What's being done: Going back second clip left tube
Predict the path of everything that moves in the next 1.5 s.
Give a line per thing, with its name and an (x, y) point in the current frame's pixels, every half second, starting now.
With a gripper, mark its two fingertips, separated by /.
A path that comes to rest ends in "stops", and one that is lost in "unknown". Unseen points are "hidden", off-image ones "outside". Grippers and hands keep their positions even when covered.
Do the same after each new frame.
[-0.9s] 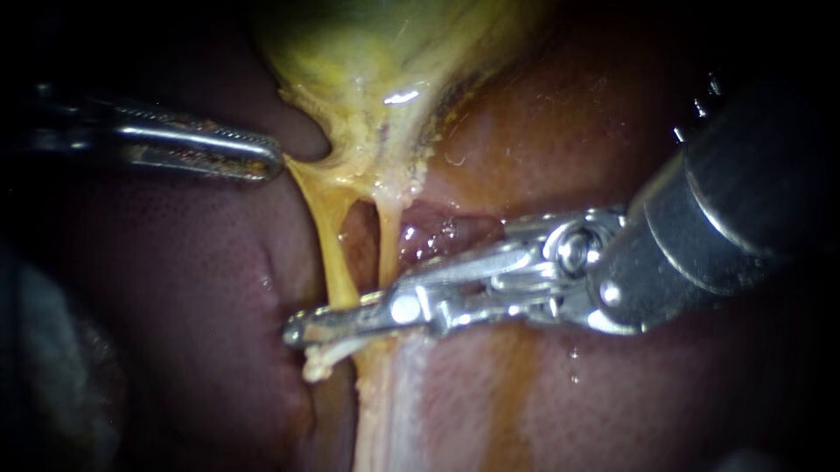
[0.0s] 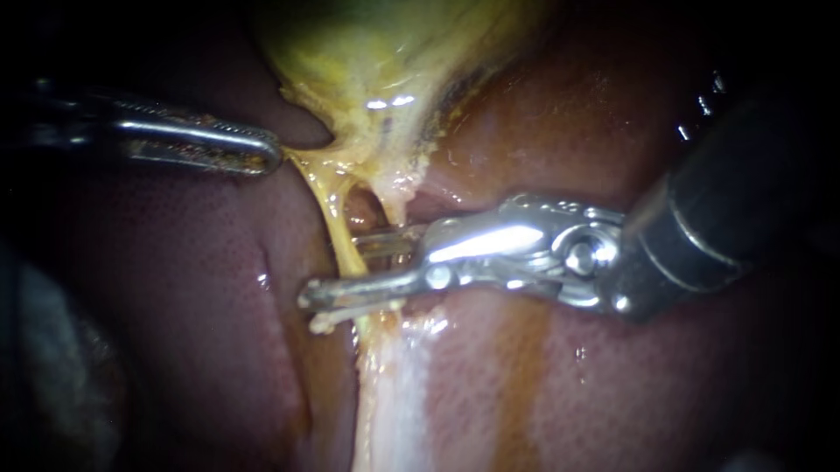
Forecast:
white surgical clip: (346, 291) (346, 292) (351, 300) (362, 313)
white surgical clip: (353, 313) (354, 312) (359, 319) (368, 335)
yellow tissue tube: (344, 249) (343, 249) (348, 253) (367, 266)
left gripper: (280, 148)/(277, 163) (278, 148)/(276, 163) (289, 155)/(286, 171) (326, 179)/(321, 194)
right gripper: (335, 245)/(302, 300) (432, 230)/(420, 312) (514, 235)/(512, 324) (534, 237)/(534, 326)

